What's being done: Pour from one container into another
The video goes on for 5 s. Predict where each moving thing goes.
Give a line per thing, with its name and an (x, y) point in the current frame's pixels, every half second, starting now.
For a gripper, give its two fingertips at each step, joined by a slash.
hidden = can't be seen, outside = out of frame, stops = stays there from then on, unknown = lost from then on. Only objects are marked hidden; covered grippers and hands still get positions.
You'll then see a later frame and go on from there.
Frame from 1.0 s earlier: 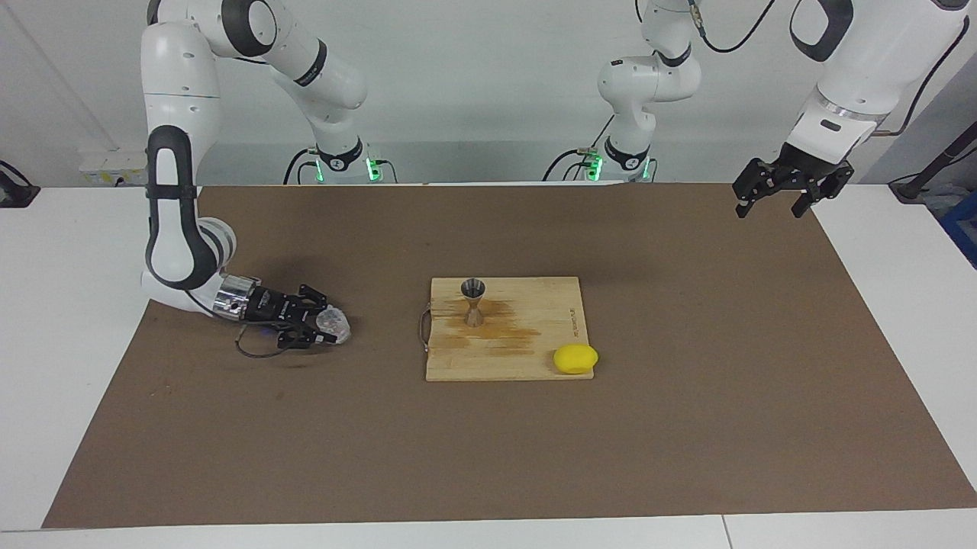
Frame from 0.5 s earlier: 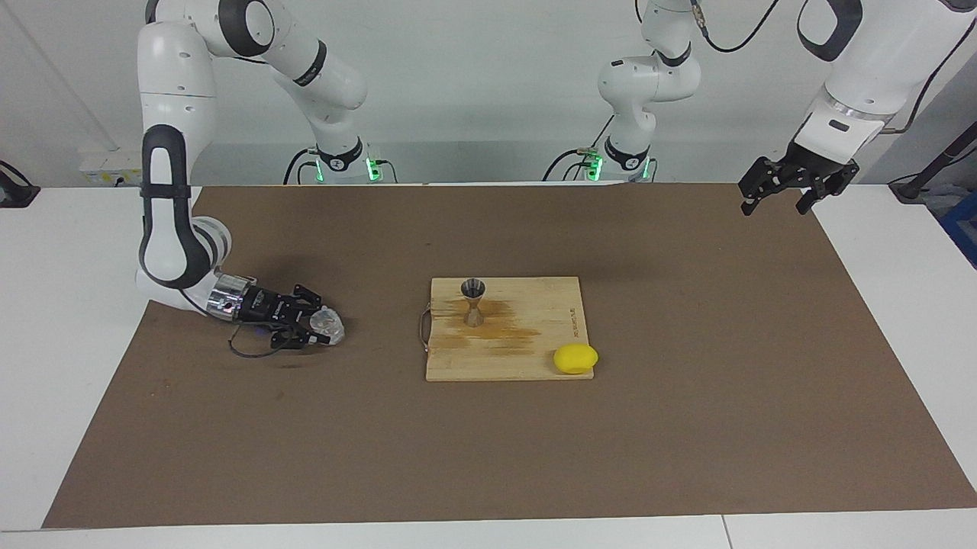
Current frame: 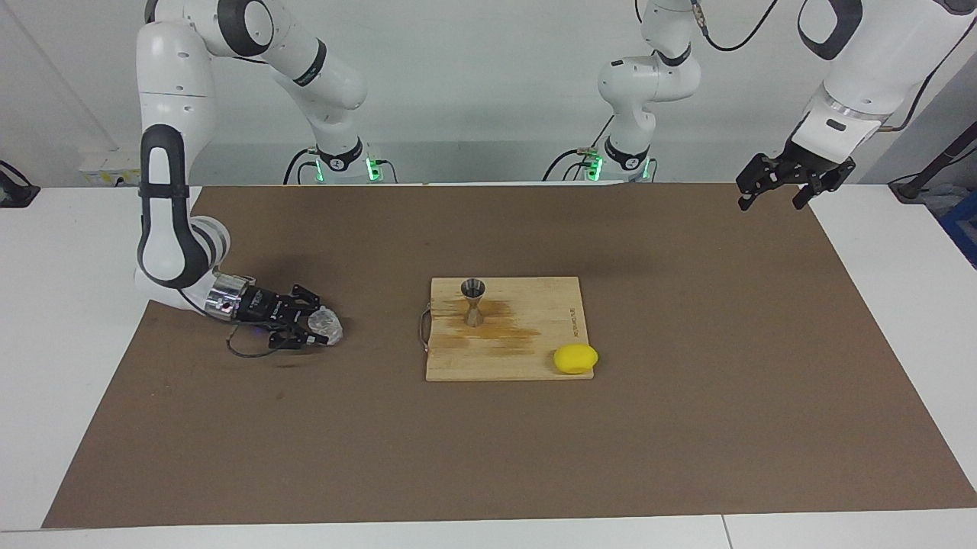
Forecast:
robot's right gripper: (336, 322)/(329, 342) (335, 321)/(326, 345) (337, 309)/(324, 345) (331, 303)/(318, 340) (312, 287)/(303, 320) (282, 278)/(290, 303) (261, 283)/(286, 300) (226, 267)/(265, 281) (209, 225)/(253, 237) (199, 209)/(247, 220) (199, 205)/(250, 213)

